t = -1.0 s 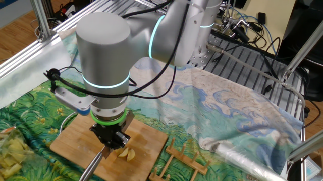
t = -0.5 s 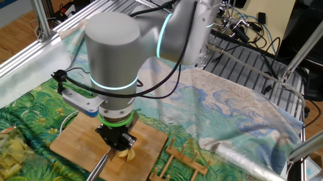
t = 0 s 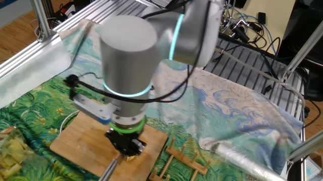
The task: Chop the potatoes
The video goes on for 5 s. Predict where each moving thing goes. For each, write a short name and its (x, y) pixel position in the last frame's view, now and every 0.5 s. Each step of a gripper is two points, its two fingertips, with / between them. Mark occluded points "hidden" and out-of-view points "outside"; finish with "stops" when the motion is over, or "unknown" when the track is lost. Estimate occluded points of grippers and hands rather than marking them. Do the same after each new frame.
steel kitchen knife: (125, 152) (136, 158) (147, 158) (153, 159) (154, 160) (154, 160) (154, 160) (154, 160) (157, 162) (161, 163) (165, 165)
gripper: (128, 156)/(127, 156) (138, 160)/(138, 160) (147, 161)/(147, 161) (153, 162)/(152, 162) (154, 163)/(154, 163) (154, 163)/(154, 163) (154, 164)/(154, 163) (154, 162)/(154, 162) (160, 164)/(159, 164) (163, 167)/(163, 167) (167, 169)/(166, 168)

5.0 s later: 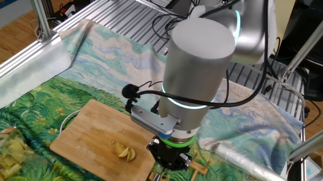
gripper: (168, 169)/(167, 169) (168, 168)/(168, 168) (168, 170)/(167, 170) (169, 172)/(168, 172) (166, 173)/(165, 173) (165, 175)/(165, 174) (165, 174)/(165, 174) (168, 176)/(163, 173) (174, 172)/(163, 166) (176, 162)/(165, 155) (164, 151)/(158, 148)

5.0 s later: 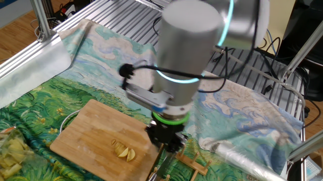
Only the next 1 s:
gripper: (169, 154)/(160, 149) (153, 148)/(150, 146) (138, 146)/(138, 146)

